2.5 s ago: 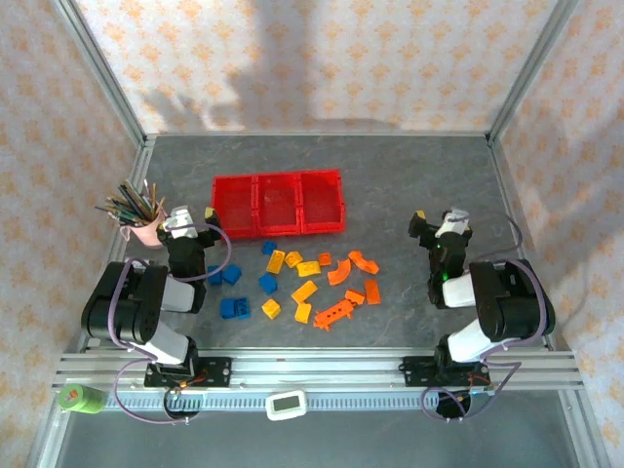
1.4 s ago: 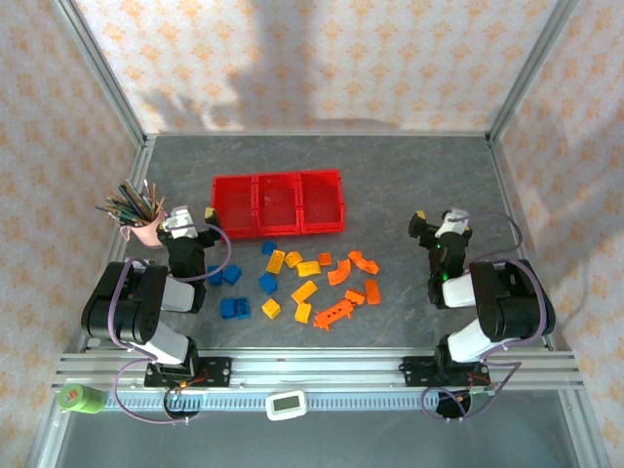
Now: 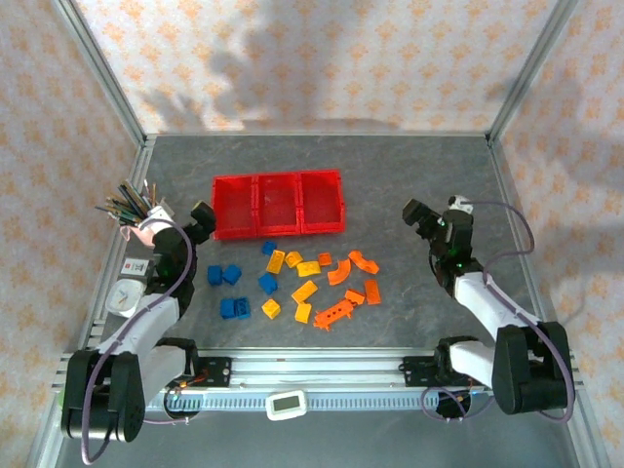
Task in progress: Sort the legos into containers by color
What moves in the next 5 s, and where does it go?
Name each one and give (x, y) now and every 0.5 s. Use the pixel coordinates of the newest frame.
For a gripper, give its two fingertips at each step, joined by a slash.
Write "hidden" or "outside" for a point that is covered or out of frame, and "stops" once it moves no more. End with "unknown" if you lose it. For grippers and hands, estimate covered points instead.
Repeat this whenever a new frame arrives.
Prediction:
robot's left gripper: (172, 221)/(199, 204) (206, 228)/(235, 214) (241, 251)/(270, 246) (252, 245)/(281, 241) (259, 234)/(283, 233) (255, 243)/(274, 242) (257, 245)/(268, 245) (246, 231)/(255, 230) (228, 186)/(237, 183) (225, 184)/(242, 180) (225, 197)/(245, 192)
robot's right gripper: (414, 204)/(440, 219) (367, 219)/(395, 228) (335, 240)/(363, 245) (334, 237)/(363, 242) (334, 238)/(363, 244) (332, 237)/(361, 243) (332, 237)/(361, 243) (325, 233)/(355, 237) (312, 224)/(341, 228) (305, 220)/(332, 222) (301, 229)/(329, 227)

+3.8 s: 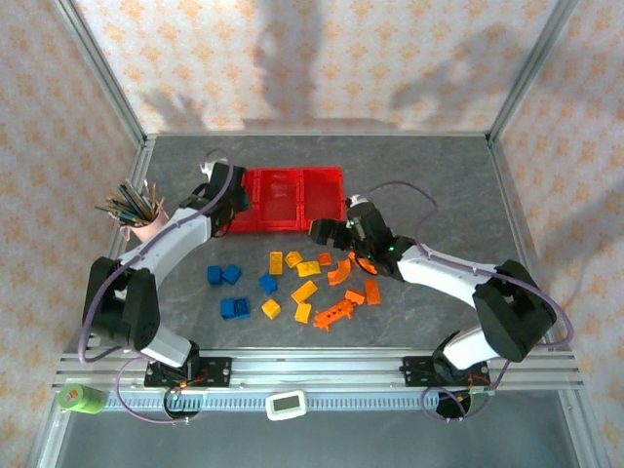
blue lego brick: (268, 283) (268, 283) (268, 283) (268, 283) (268, 283) hidden hidden hidden hidden hidden (245, 198)
robot's left gripper: (227, 198)/(237, 195) (226, 186)/(241, 182) (225, 186)/(244, 181) (235, 227)/(258, 223) (244, 267)/(270, 264) (253, 281)/(278, 280) (256, 281)/(276, 280) (256, 278)/(272, 277) (251, 266)/(269, 264) (228, 210)/(246, 205) (227, 183)/(247, 178)
robot's right gripper: (316, 227)/(345, 231) (307, 220)/(335, 223) (302, 223)/(330, 223) (294, 241)/(323, 236) (286, 276)/(314, 265) (295, 275)/(324, 266) (295, 274)/(325, 265) (295, 273)/(325, 265) (292, 269)/(321, 261) (291, 238)/(321, 235) (283, 231)/(313, 226)

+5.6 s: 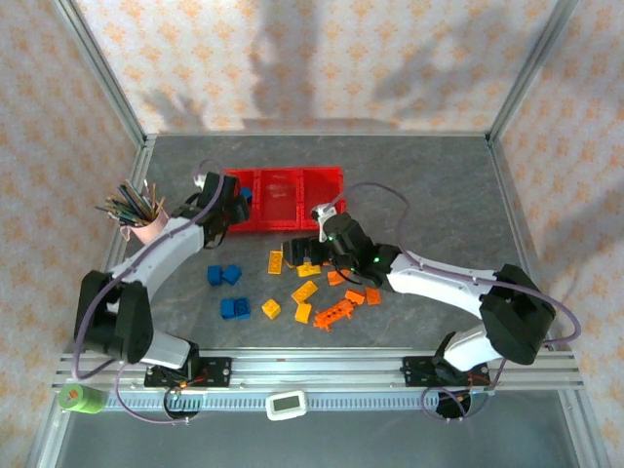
blue lego brick: (215, 275) hidden hidden hidden hidden hidden hidden (236, 205) stops
robot's left gripper: (215, 213)/(239, 206) (202, 266)/(226, 255) (206, 272)/(225, 262) (204, 279)/(219, 269) (208, 276)/(217, 271) (214, 223)/(223, 218) (225, 193)/(237, 188) (220, 194)/(237, 188) (219, 243)/(241, 237) (225, 272)/(249, 266) (236, 275)/(250, 271)
robot's right gripper: (286, 245)/(316, 238) (279, 265)/(308, 256) (278, 266)/(307, 257) (278, 268)/(307, 259) (278, 268)/(307, 259) (284, 239)/(313, 235) (287, 233)/(317, 229) (286, 227)/(317, 223) (285, 252)/(316, 245) (286, 264)/(316, 258) (285, 263)/(315, 257)

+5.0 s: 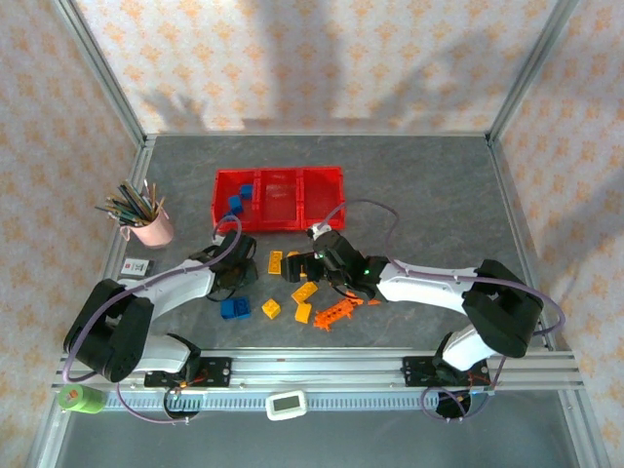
robot's left gripper: (236, 275)/(249, 271) (237, 270)/(246, 267) (221, 205)/(231, 201) (229, 186)/(240, 182) (220, 191)/(240, 186) (208, 252)/(234, 243) (212, 295)/(239, 282) (211, 311)/(234, 300) (212, 314)/(229, 305) (217, 312)/(227, 307) (222, 255)/(232, 250)
robot's right gripper: (285, 263)/(315, 257) (284, 262)/(313, 255) (286, 242)/(316, 238) (286, 234)/(316, 230) (285, 234)/(316, 228) (278, 260)/(308, 250) (285, 282)/(314, 272) (284, 280)/(312, 271) (284, 280)/(312, 271) (284, 280)/(312, 271) (285, 257)/(314, 251)

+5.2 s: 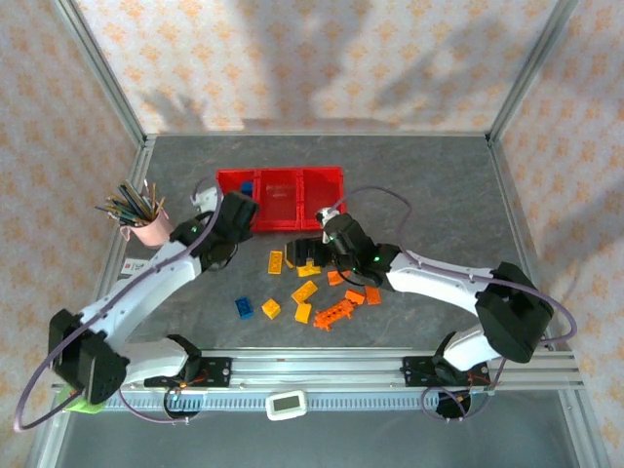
robot's left gripper: (222, 228)/(232, 223) (238, 190)/(247, 187) (229, 182)/(245, 178) (220, 202)/(243, 196) (220, 270)/(246, 262) (227, 304)/(252, 297) (237, 306)/(249, 302) (236, 293)/(244, 290) (227, 227)/(235, 224) (226, 187)/(235, 184) (223, 188)/(241, 182)
robot's right gripper: (290, 248)/(319, 244) (296, 238)/(327, 235) (297, 237)/(328, 234) (297, 242)/(328, 236) (289, 276)/(318, 264) (283, 281)/(312, 268) (284, 283)/(312, 270) (285, 278)/(314, 267) (291, 245)/(322, 240) (285, 239)/(315, 235) (284, 236)/(315, 232)

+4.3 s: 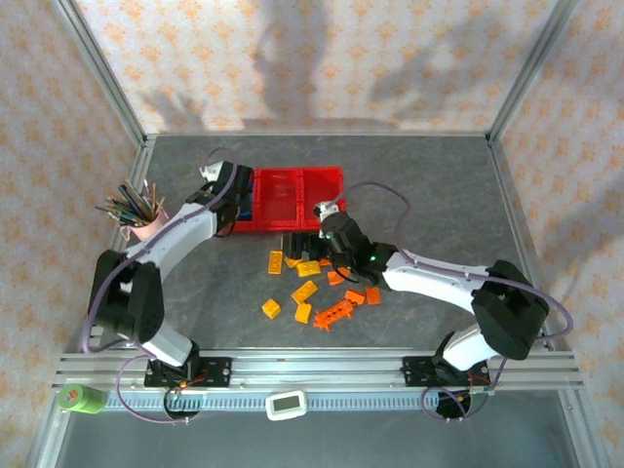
long yellow lego brick: (275, 262) (275, 262) (275, 262) (275, 262) hidden hidden hidden hidden hidden (286, 198) (286, 202)
robot's left gripper: (226, 202)/(233, 199) (226, 188)/(239, 183) (222, 187)/(241, 180) (233, 226)/(255, 220) (254, 257)/(277, 255) (262, 267)/(282, 266) (264, 266)/(275, 265) (268, 243)/(278, 242) (277, 195)/(287, 193) (271, 191)/(288, 189) (262, 211)/(284, 208)
robot's right gripper: (287, 239)/(317, 235) (284, 237)/(315, 233) (286, 234)/(316, 230) (294, 255)/(323, 251) (297, 265)/(325, 261) (297, 264)/(326, 260) (298, 263)/(326, 259) (296, 256)/(325, 253) (313, 228)/(342, 231) (316, 226)/(344, 230) (320, 233)/(349, 236)

